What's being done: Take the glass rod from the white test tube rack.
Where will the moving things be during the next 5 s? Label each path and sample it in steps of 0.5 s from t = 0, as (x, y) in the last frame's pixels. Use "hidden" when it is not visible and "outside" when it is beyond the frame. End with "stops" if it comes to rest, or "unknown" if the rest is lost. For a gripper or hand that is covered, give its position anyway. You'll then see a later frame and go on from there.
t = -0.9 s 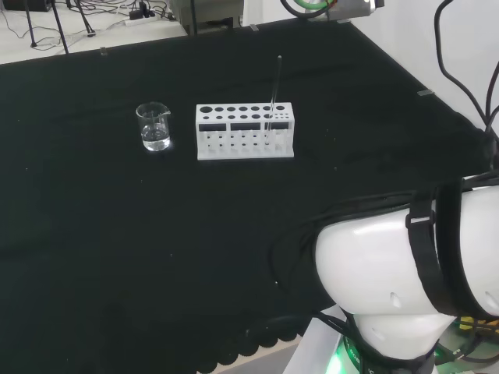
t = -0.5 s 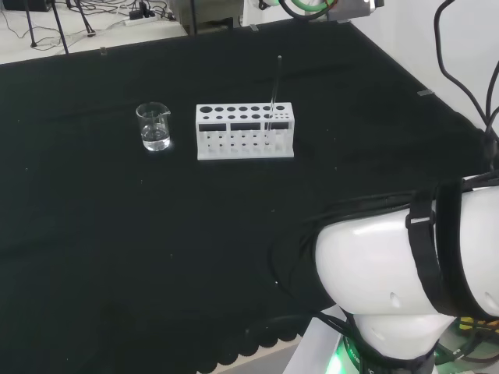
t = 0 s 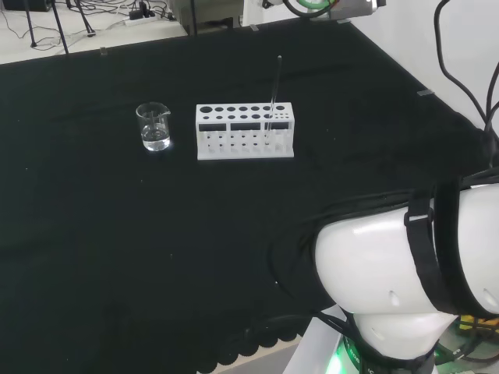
robot's hand: outside outside outside outside outside (266, 11) (265, 24) (273, 34) (266, 49) (268, 60) (272, 63)

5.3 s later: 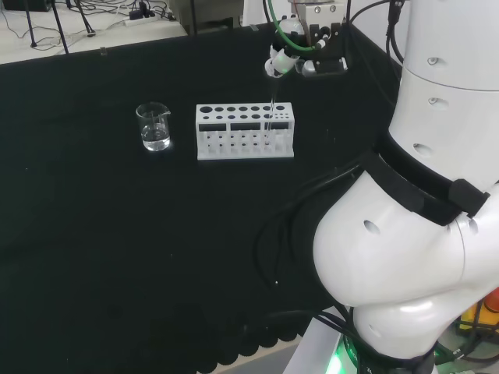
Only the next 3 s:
clear glass rod: (274, 100) (274, 100) (274, 100) (272, 100) (270, 95) (269, 82) (271, 51)
robot's hand: (278, 63) (279, 65) (288, 72) (277, 70) (275, 61) (280, 44) (284, 9)

